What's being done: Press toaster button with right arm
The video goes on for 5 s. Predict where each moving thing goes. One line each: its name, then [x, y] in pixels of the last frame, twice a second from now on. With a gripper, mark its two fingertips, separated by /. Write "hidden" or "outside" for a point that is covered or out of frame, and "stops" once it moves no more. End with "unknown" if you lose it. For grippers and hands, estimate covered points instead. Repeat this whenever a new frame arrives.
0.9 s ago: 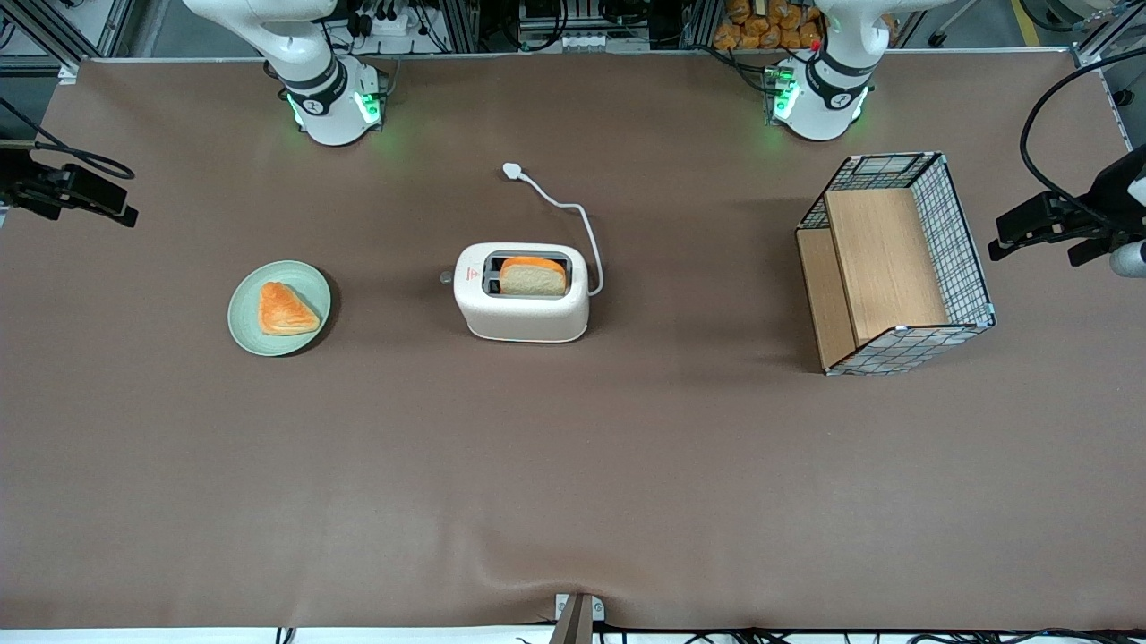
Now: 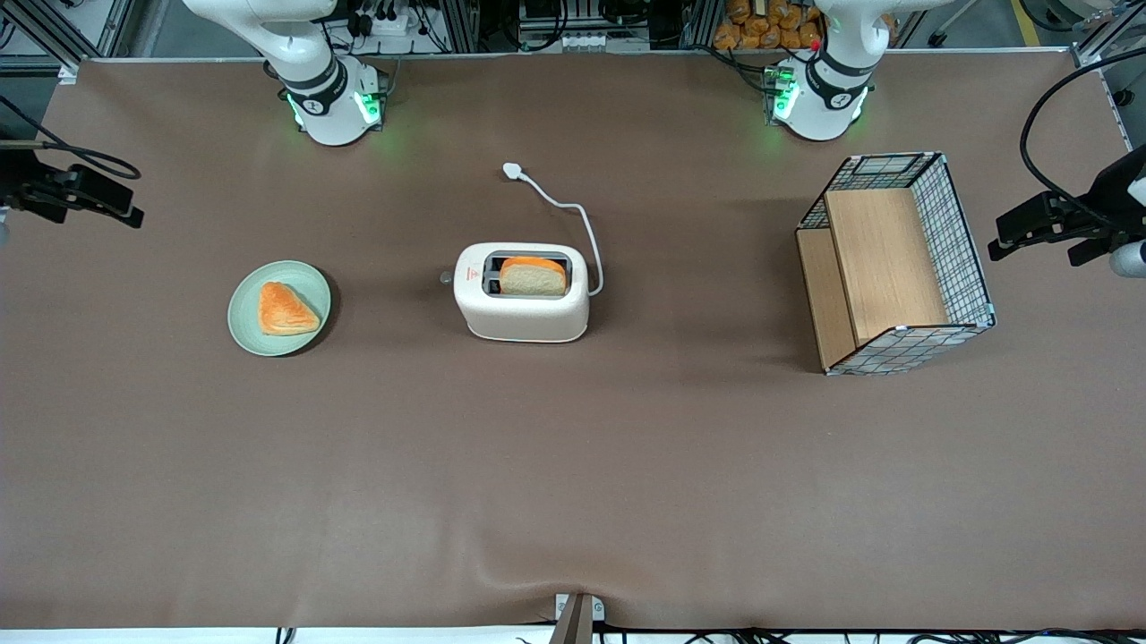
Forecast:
gripper: [71, 218]/[141, 221] [145, 237]/[210, 232] [261, 253]/[307, 244] [353, 268]/[390, 263] [401, 275]/[433, 274] [426, 271]/[428, 271] [439, 275]/[440, 275] [443, 280]/[443, 280] [447, 286]/[447, 286] stops

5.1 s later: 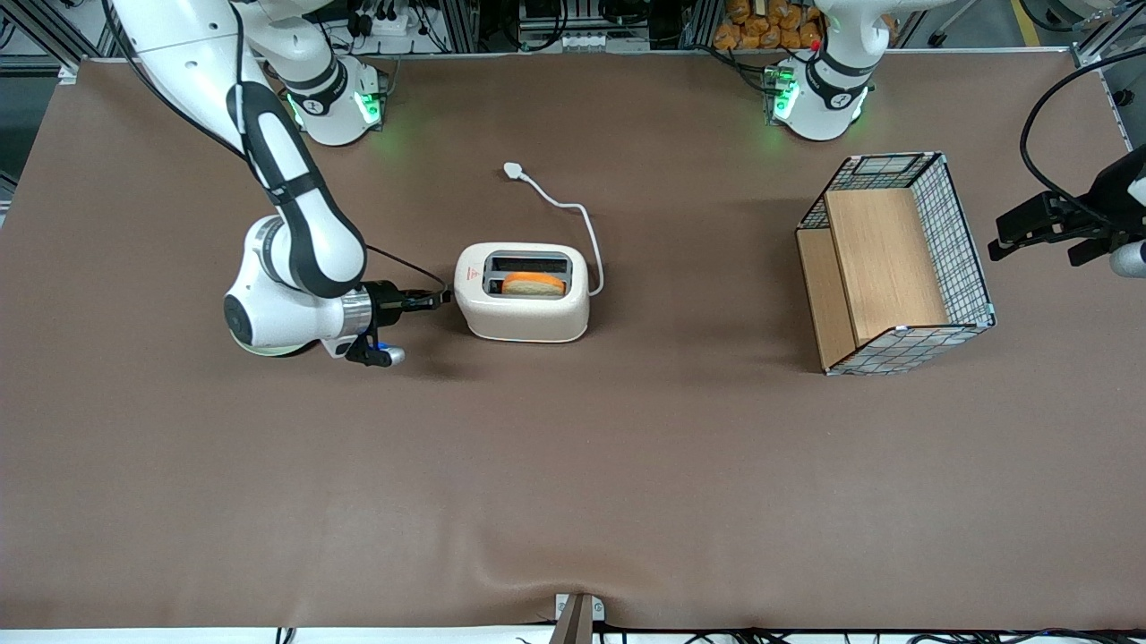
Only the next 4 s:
gripper: [448, 296]/[448, 296] [392, 314]/[399, 315] [307, 312]/[336, 314] [198, 310]/[249, 305] [91, 292]/[151, 292] [66, 244]/[129, 246] [47, 236]/[115, 237] [47, 215]/[119, 215] [43, 210]/[115, 212]

